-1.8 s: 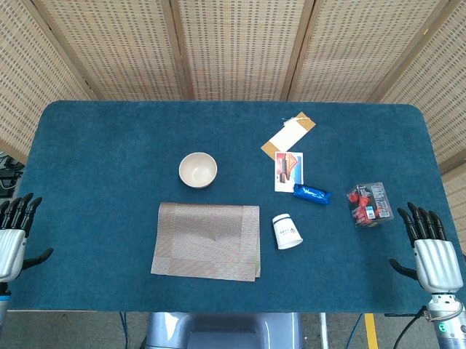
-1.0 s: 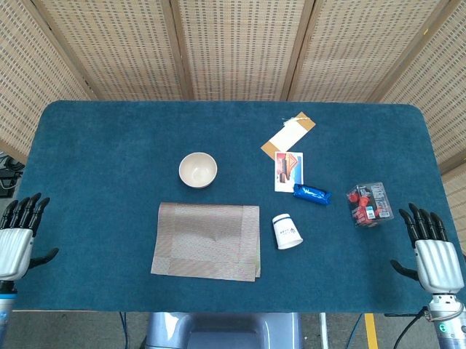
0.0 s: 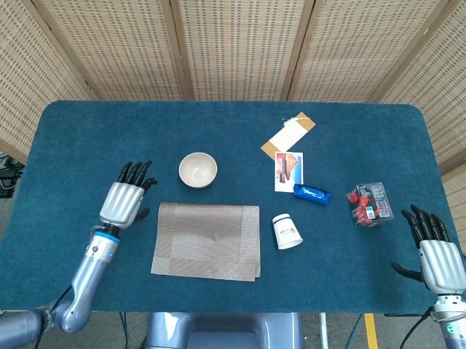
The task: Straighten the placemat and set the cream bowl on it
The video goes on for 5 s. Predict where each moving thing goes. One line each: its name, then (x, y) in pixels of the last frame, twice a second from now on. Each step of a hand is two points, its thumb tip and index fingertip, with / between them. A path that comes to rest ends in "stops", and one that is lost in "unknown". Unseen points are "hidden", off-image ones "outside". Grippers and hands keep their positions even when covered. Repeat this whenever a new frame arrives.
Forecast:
cream bowl: (198, 170) (198, 170) (198, 170) (202, 166) (187, 157) (135, 165) (103, 184) (95, 199) (90, 206) stops
left robot hand: (149, 209)/(157, 182) (182, 195)/(189, 174) (189, 182)/(194, 174) (193, 178)/(198, 172) (177, 170)/(181, 164) (124, 182)/(128, 175) (92, 202)/(96, 195) (86, 219)/(91, 203) (87, 230)/(93, 198) (111, 242)/(126, 204) (142, 264)/(165, 225)
right robot hand: (392, 263)/(402, 211) (400, 257)/(415, 206) (407, 254)/(423, 202) (405, 254)/(421, 202) (401, 256)/(416, 204) (390, 264)/(400, 211) (383, 269)/(389, 216) (381, 270)/(386, 217) (380, 270)/(386, 217) (381, 270)/(387, 217) (383, 270)/(390, 216)

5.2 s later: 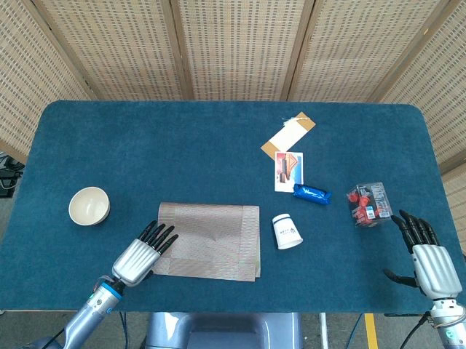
brown woven placemat: (208, 241) (208, 241) (208, 241) (210, 238) (210, 238) (211, 237) (211, 236) (212, 236) (212, 236) (212, 233) (210, 222)
left robot hand: (152, 272)/(178, 236) (151, 276)/(178, 241) (154, 272)/(176, 236) (161, 267)/(183, 237) (162, 266)/(174, 247) (161, 263)/(170, 250) (162, 261)/(170, 249) (162, 260)/(168, 249) (165, 247)/(172, 236) (171, 210)/(176, 202) (170, 166)/(172, 160)
right robot hand: (384, 270)/(391, 216) (384, 270)/(392, 216) (384, 270)/(392, 216) (384, 270)/(392, 216) (384, 270)/(392, 216) (384, 270)/(393, 216) (384, 271)/(393, 216) (384, 271)/(393, 216) (387, 269)/(397, 215) (395, 265)/(408, 212) (406, 260)/(421, 209)

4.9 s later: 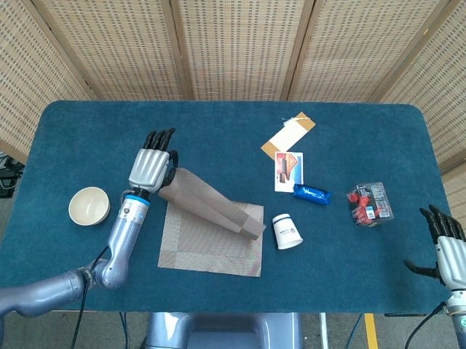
brown woven placemat: (210, 226) (210, 206) (212, 212) stops
white paper cup: (287, 232) (287, 232) (287, 232) (287, 232) (287, 232) (287, 232) (287, 232) (287, 232) (287, 230) (288, 230) (293, 223)
left robot hand: (173, 170)/(175, 164) (157, 148)/(157, 142) (149, 159)/(152, 122) (118, 188)/(120, 143) (84, 234)/(82, 185) (66, 248)/(58, 199) (66, 247)/(58, 198) (64, 245)/(55, 196) stops
right robot hand: (405, 261)/(420, 209) (408, 258)/(426, 207) (404, 260)/(419, 209) (392, 267)/(402, 214) (382, 269)/(388, 218) (357, 267)/(353, 226) (301, 262)/(292, 225) (292, 255)/(283, 222) (291, 246)/(284, 216) (293, 239)/(286, 215) (304, 224)/(303, 209)

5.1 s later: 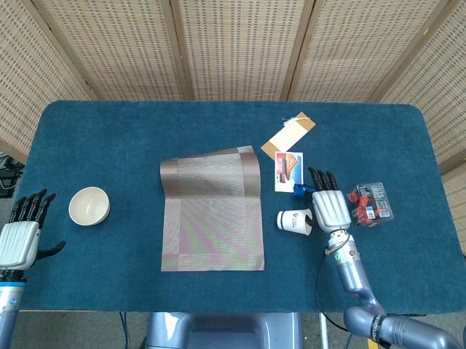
white paper cup: (295, 222) (295, 223) (293, 225) (296, 219) (328, 196) (349, 186) (342, 198) stops
right robot hand: (307, 220)/(307, 208) (308, 223)/(307, 211) (306, 226)/(304, 214) (309, 222)/(307, 210) (342, 201)/(341, 189) (356, 192)/(359, 165) (338, 212)/(343, 166) (291, 246)/(284, 204) (264, 265)/(253, 229) (262, 273)/(248, 235) (263, 273)/(249, 233)

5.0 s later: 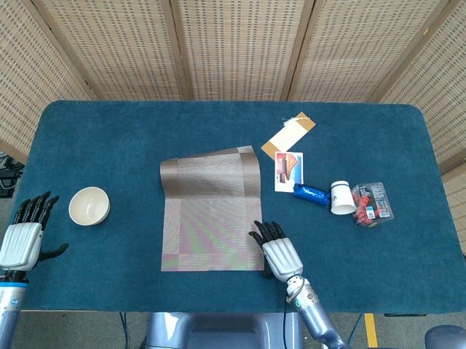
brown woven placemat: (212, 212) (212, 211) (211, 209) (210, 209) (210, 209) (210, 209) (211, 209) (216, 211) (226, 217) (245, 222) (267, 222)
right robot hand: (263, 273)/(249, 233) (260, 271)/(247, 232) (253, 264)/(245, 229) (252, 260)/(246, 235) (251, 259)/(250, 250) (251, 257)/(251, 250) (255, 257)/(255, 251) (264, 257)/(263, 251) (285, 254)/(283, 249) (316, 241)/(314, 234) (345, 219)/(341, 213)

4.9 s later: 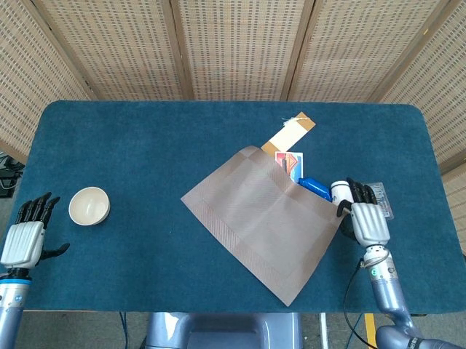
brown woven placemat: (265, 222) (273, 222) stops
left robot hand: (69, 244)/(60, 197) (71, 244)/(60, 197) (75, 239)/(65, 191) (95, 222)/(93, 175) (147, 210)/(158, 165) (180, 211)/(199, 172) (186, 212)/(208, 176) (191, 210)/(211, 179) (198, 209)/(215, 184) (204, 206)/(215, 190) (205, 203)/(213, 192)
right robot hand: (342, 221)/(339, 215) (354, 212)/(352, 204) (365, 237)/(368, 186) (377, 247)/(390, 197) (383, 243)/(400, 194) (388, 240)/(408, 189) (389, 238)/(410, 188) (388, 239)/(409, 188) (387, 240)/(406, 189) stops

